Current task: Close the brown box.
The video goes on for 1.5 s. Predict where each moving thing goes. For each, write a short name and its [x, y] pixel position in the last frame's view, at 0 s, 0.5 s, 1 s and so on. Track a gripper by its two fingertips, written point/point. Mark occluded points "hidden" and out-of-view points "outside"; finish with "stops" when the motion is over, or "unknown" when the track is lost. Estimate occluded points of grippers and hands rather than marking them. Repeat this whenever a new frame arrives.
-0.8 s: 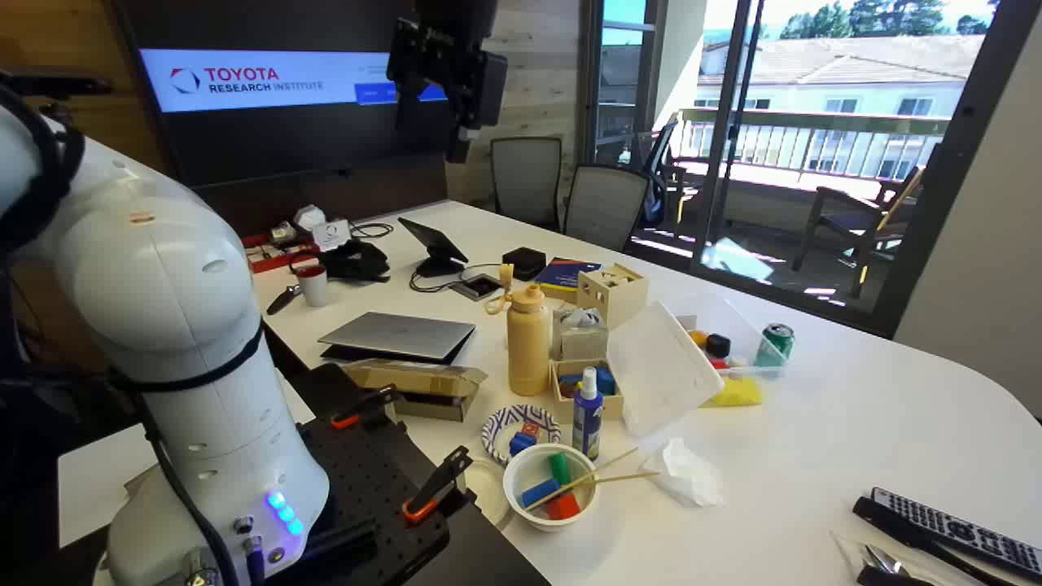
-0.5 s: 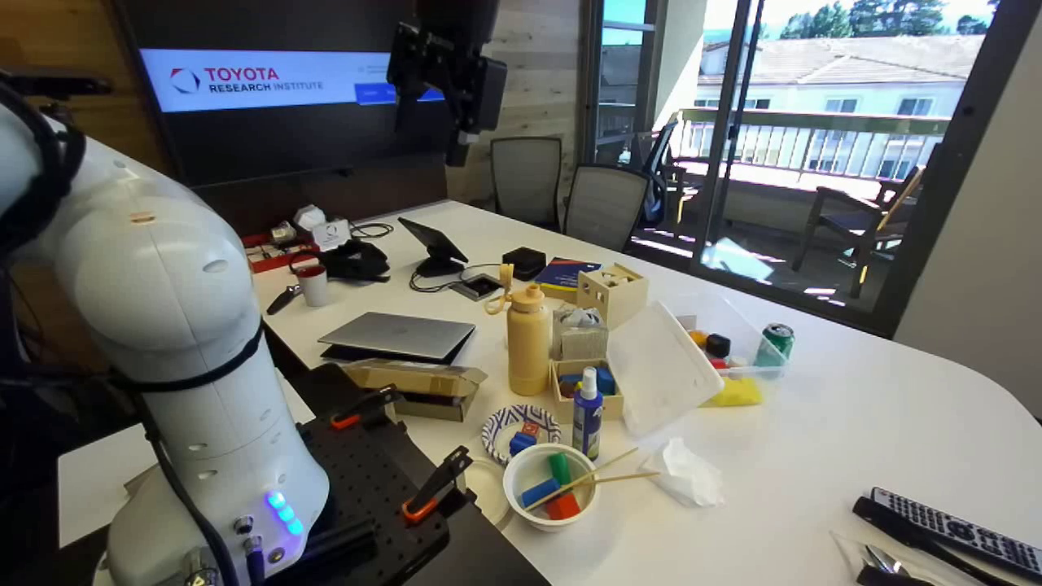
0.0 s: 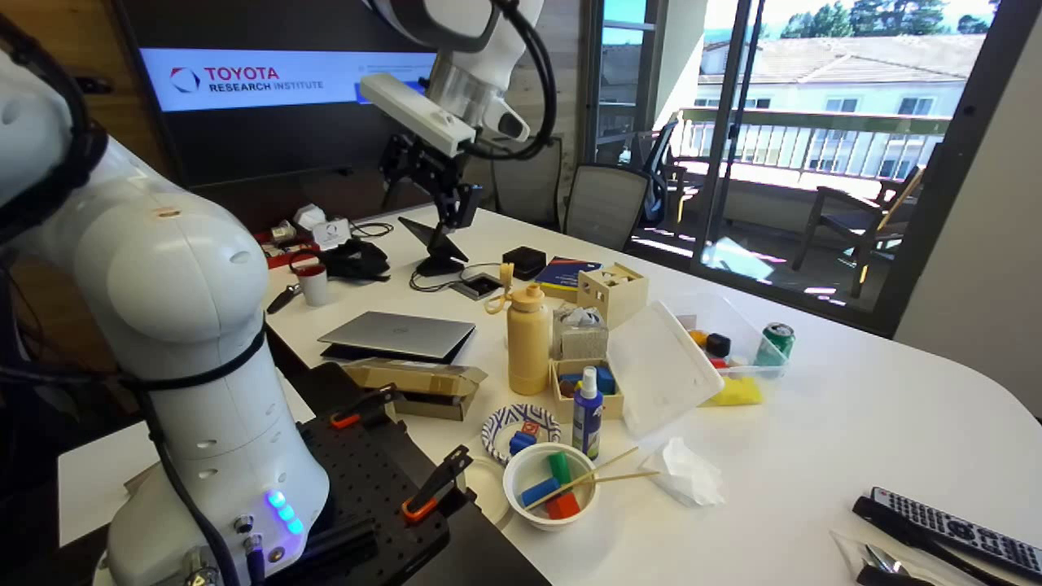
robot gripper: [383, 210]/[430, 252] [366, 276]/[410, 313] [378, 323]/[420, 349] [393, 368]/[432, 382]

